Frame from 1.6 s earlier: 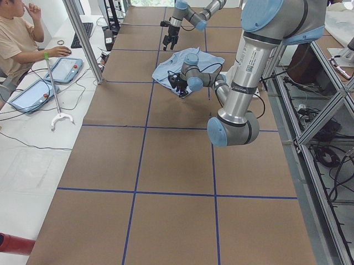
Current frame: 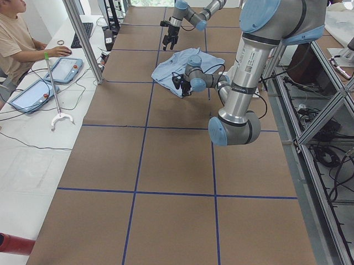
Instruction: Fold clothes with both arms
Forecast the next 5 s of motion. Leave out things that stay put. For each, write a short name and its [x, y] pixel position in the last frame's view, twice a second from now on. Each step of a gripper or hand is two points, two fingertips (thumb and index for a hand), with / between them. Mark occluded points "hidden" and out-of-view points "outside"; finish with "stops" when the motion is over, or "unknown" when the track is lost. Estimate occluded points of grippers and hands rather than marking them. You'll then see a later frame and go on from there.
light blue shirt: [186, 70] [178, 75] [169, 80] [160, 85] stops
robot's left gripper: [183, 96]/[183, 95] [159, 98]/[158, 98] [132, 94]/[132, 94] [121, 94]/[121, 94] [125, 91]/[124, 87] [131, 93]/[131, 89] stops
robot's right gripper: [165, 51]/[171, 50] [164, 54]/[169, 55] [164, 56]/[169, 58] [165, 57]/[169, 59] [171, 66]/[174, 65] [180, 74]/[178, 71] [189, 79]/[184, 74] [194, 80]/[189, 76] [193, 79]/[190, 76] [191, 77]/[191, 77] [191, 73]/[191, 73]

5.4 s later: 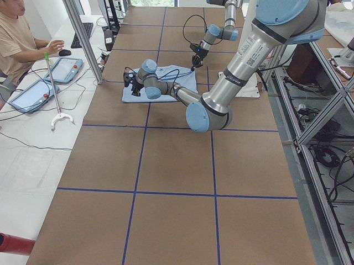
person's left hand: [53, 43]/[59, 41] outside outside outside [46, 36]/[50, 34] [43, 36]/[48, 35] [35, 34]/[40, 31] [24, 31]/[28, 24] [21, 31]/[25, 24] [23, 33]/[26, 28] [23, 33]/[26, 30]
person's right hand: [58, 41]/[64, 42] [41, 30]/[46, 28] [25, 19]/[28, 14] [32, 24]/[35, 21] [48, 35]/[51, 35] [51, 36]/[54, 35] [47, 35]/[51, 35] [39, 34]/[45, 34] [38, 34]/[44, 35] [42, 37]/[47, 37] [41, 36]/[46, 35]
robot's right gripper: [192, 71]/[192, 71] [194, 67]/[193, 66] [192, 65]/[191, 64] [185, 71]/[185, 70] [182, 72]/[180, 70] [183, 74]/[181, 71] [182, 73]/[182, 73] [181, 72]/[181, 72] [182, 68]/[182, 68] [182, 66]/[182, 66] [184, 68]/[182, 63]

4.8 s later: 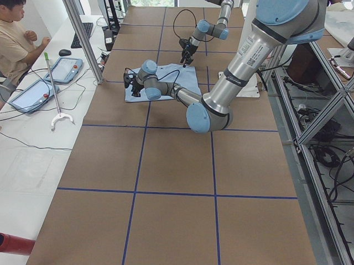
person's left hand: [25, 34]/[28, 31] [20, 30]/[23, 27] [15, 26]/[19, 22] [12, 24]/[16, 19] stops
person's right hand: [45, 38]/[50, 38] [32, 32]/[37, 28] [18, 26]/[24, 18] [12, 23]/[18, 13] [13, 22]/[18, 14] stops
robot's left gripper: [133, 95]/[133, 92] [133, 95]/[133, 92] [133, 95]/[133, 91] [133, 95]/[133, 92] [133, 96]/[133, 92] [133, 96]/[133, 92] [133, 96]/[133, 92] [135, 93]/[134, 89] [154, 85]/[153, 81] [180, 88]/[178, 83] [201, 94]/[198, 89]
robot's right gripper: [184, 67]/[182, 64] [185, 68]/[185, 64] [186, 69]/[188, 66] [188, 69]/[191, 66] [188, 69]/[192, 66] [189, 69]/[191, 68] [190, 68]/[191, 68] [191, 66]/[191, 66] [193, 64]/[194, 64] stops

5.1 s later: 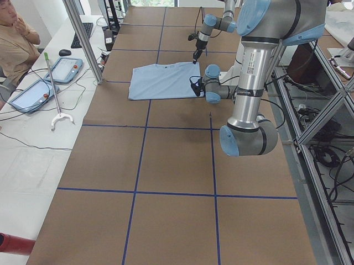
robot's right gripper: [194, 64]/[194, 64] [194, 64]/[194, 64] [194, 64]/[195, 64] [194, 64]/[195, 64] [195, 64]/[195, 64] [195, 64]/[195, 64] [195, 64]/[195, 64] [195, 64]/[195, 64] [195, 64]/[195, 64] [197, 64]/[197, 64] [205, 63]/[205, 63]

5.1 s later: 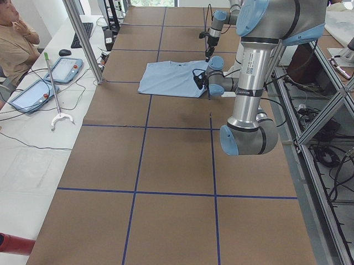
light blue shirt: [174, 79] [171, 78] [168, 77] [164, 77] [160, 77] [159, 77] stops
robot's left gripper: [205, 88]/[205, 88] [203, 84]/[203, 84] [185, 70]/[185, 70] [171, 69]/[171, 68] [160, 73]/[160, 73] [151, 74]/[151, 73] [146, 76]/[146, 75] [140, 83]/[139, 79] [132, 89]/[130, 77] [136, 91]/[135, 78] [137, 92]/[136, 80]
robot's right gripper: [207, 62]/[207, 62] [203, 59]/[204, 59] [192, 51]/[192, 51] [174, 50]/[174, 50] [162, 52]/[162, 52] [155, 54]/[155, 54] [154, 55]/[154, 55] [149, 57]/[150, 57] [136, 51]/[142, 49] [143, 54]/[148, 51] [154, 67]/[154, 67]

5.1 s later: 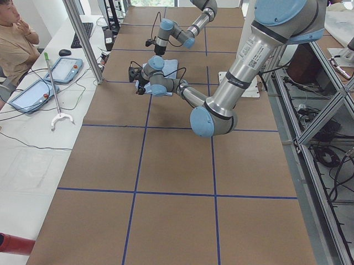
person's left hand: [15, 25]/[18, 21] [20, 28]/[24, 24] [26, 31]/[31, 28] [32, 34]/[37, 31] [40, 37]/[45, 34] [49, 40]/[53, 38] [49, 41]/[53, 39] [49, 42]/[52, 40] outside outside outside
person's right hand: [14, 24]/[20, 20] [22, 27]/[27, 24] [29, 30]/[35, 29] [35, 33]/[41, 32] outside outside outside [63, 47]/[69, 45] [64, 47]/[70, 47] [65, 48]/[71, 49] [65, 49]/[71, 51]
robot's left gripper: [137, 93]/[136, 80] [136, 93]/[135, 80] [132, 92]/[131, 79] [133, 91]/[132, 78] [146, 83]/[144, 71] [151, 75]/[151, 74] [147, 79]/[147, 79] [125, 84]/[125, 84] [113, 88]/[113, 88] [113, 109]/[113, 109] [109, 133]/[111, 130]
robot's right gripper: [155, 70]/[155, 70] [153, 74]/[153, 74] [141, 68]/[141, 68] [132, 51]/[132, 51] [135, 40]/[135, 40] [140, 36]/[140, 36] [141, 36]/[141, 36] [142, 37]/[142, 37] [142, 33]/[142, 33] [146, 17]/[146, 17] [159, 4]/[159, 3]

